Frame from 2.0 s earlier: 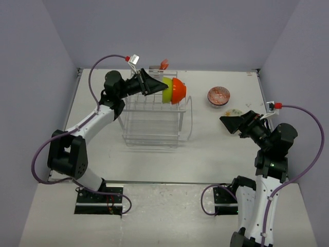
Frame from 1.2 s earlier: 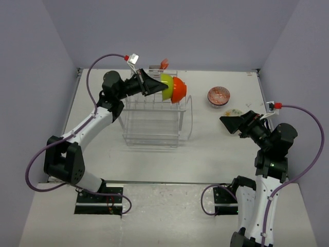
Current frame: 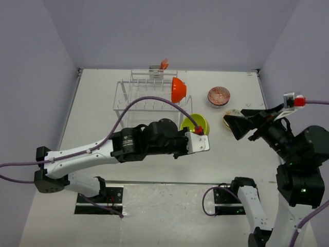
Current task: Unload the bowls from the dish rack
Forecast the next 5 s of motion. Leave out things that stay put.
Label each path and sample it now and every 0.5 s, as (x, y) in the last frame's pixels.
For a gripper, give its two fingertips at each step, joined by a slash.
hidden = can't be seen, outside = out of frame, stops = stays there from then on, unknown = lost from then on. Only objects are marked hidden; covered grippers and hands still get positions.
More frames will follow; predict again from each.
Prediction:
lime green bowl: (195, 127) (198, 146) (202, 135) (215, 127) (214, 131) stops
orange bowl: (178, 91) (178, 91) (178, 91) (178, 91) (178, 91) (178, 91) (178, 91) (178, 91) (178, 90) (178, 88) (179, 81)
robot's left gripper: (197, 144)/(197, 144) (194, 165)/(194, 166) (191, 140)/(193, 164) (127, 83)/(152, 91) (134, 87)/(157, 93) (136, 86)/(159, 92) (157, 82)/(170, 84) (171, 87)/(178, 87) (177, 88)/(180, 88) (179, 89)/(180, 89) (179, 77)/(179, 77)
robot's right gripper: (226, 114)/(242, 109) (200, 141)/(212, 137) (204, 139)/(205, 139) (225, 130)/(226, 131) (222, 135)/(223, 136) (218, 131)/(226, 137) (226, 112)/(242, 117) (221, 127)/(236, 128) (220, 129)/(235, 128) (220, 130)/(235, 129) (221, 128)/(237, 126)

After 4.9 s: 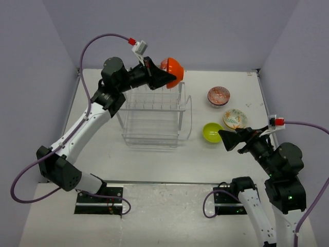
orange bowl: (173, 73) (201, 115) (200, 139) (205, 144) (219, 128) (218, 124) (214, 125) (213, 128) stops
robot's left gripper: (176, 77)/(176, 77) (199, 133)/(199, 134) (194, 158)/(194, 158) (199, 157)/(199, 158) (202, 126)/(202, 151) (115, 69)/(141, 76) (119, 83)/(143, 92) (121, 89)/(143, 99) (123, 90)/(145, 100) (125, 92)/(147, 101) (93, 94)/(116, 91)
robot's right gripper: (220, 130)/(236, 128) (232, 112)/(250, 112) (216, 127)/(231, 124) (214, 142)/(217, 141) (225, 130)/(226, 130) (226, 126)/(227, 127) (222, 129)/(223, 129) (221, 130)/(222, 131) (222, 129)/(226, 131) (225, 131)/(226, 131) (229, 116)/(248, 120)

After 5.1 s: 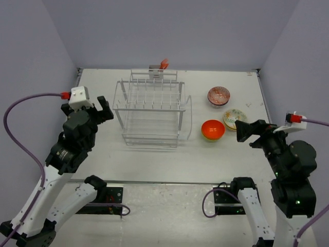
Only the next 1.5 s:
robot's left gripper: (84, 106)/(106, 102) (77, 125)/(99, 119) (80, 128)/(101, 123) (85, 128)/(106, 123)
robot's right gripper: (237, 120)/(258, 123) (241, 139)/(263, 140) (237, 136)/(259, 137) (237, 129)/(258, 132)

